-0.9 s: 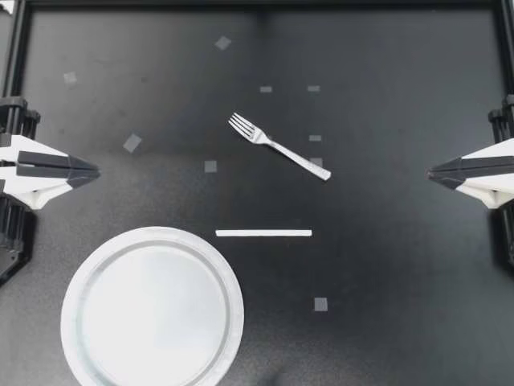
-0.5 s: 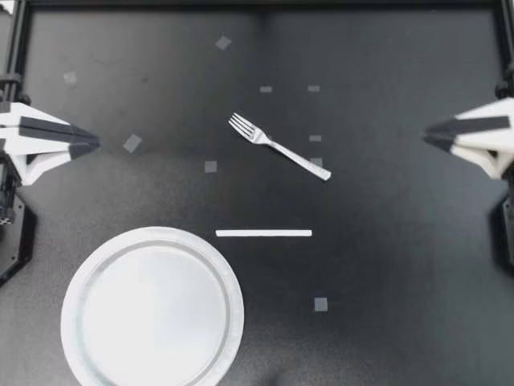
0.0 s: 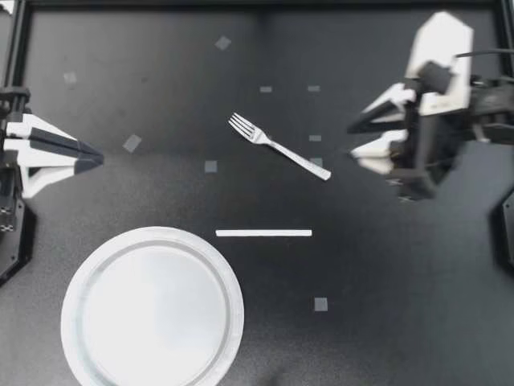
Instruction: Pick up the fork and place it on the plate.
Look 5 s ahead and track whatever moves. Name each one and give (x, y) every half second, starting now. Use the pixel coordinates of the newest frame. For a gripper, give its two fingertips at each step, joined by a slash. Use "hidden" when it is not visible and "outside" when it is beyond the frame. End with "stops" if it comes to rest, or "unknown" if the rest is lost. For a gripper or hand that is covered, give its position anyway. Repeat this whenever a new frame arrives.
silver fork: (279, 147) (279, 147) (279, 147) (279, 147) (279, 147) (279, 148) (276, 149) (259, 138) (199, 93) (174, 96) (170, 126)
robot's left gripper: (99, 155)/(99, 164) (104, 141)/(104, 191) (105, 145)/(105, 194) (105, 147)/(106, 196) (105, 149)/(106, 197) (104, 151)/(104, 199) (99, 152)/(99, 200) (99, 149)/(99, 196) (106, 113)/(109, 163) (148, 115)/(149, 174) (175, 133)/(174, 192)
robot's right gripper: (343, 158)/(355, 121) (289, 161)/(304, 130) (271, 162)/(284, 131) (274, 157)/(287, 128) (273, 159)/(287, 131) (277, 156)/(285, 138) (274, 152)/(280, 142) (269, 140)/(271, 135) (202, 68)/(204, 61) (191, 102)/(192, 93) (181, 136)/(181, 127)

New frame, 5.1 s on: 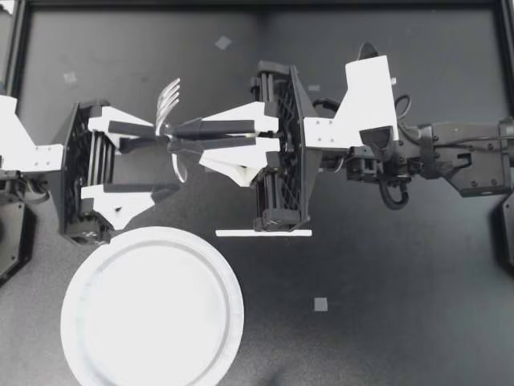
silver fork: (169, 131) (168, 133) (166, 129) (166, 130) (118, 135) (90, 218) (88, 240) (87, 245) (89, 252) (95, 251) (102, 247)
robot's left gripper: (176, 136)/(173, 194) (181, 158)/(176, 211) (179, 180)/(178, 189) (140, 169)/(139, 178) (71, 159)/(72, 168) (45, 176)/(41, 182) (49, 197)/(44, 202) (49, 204)/(44, 209) (51, 212)/(46, 217) (59, 213)/(55, 218) (61, 212)/(57, 218)
robot's right gripper: (180, 139)/(181, 131) (179, 140)/(179, 132) (178, 141)/(178, 133) (178, 190)/(177, 111) (204, 206)/(201, 122) (237, 211)/(234, 132) (250, 211)/(247, 133) (253, 218)/(249, 141) (250, 224)/(245, 149) (248, 233)/(242, 158) (248, 234)/(242, 160)

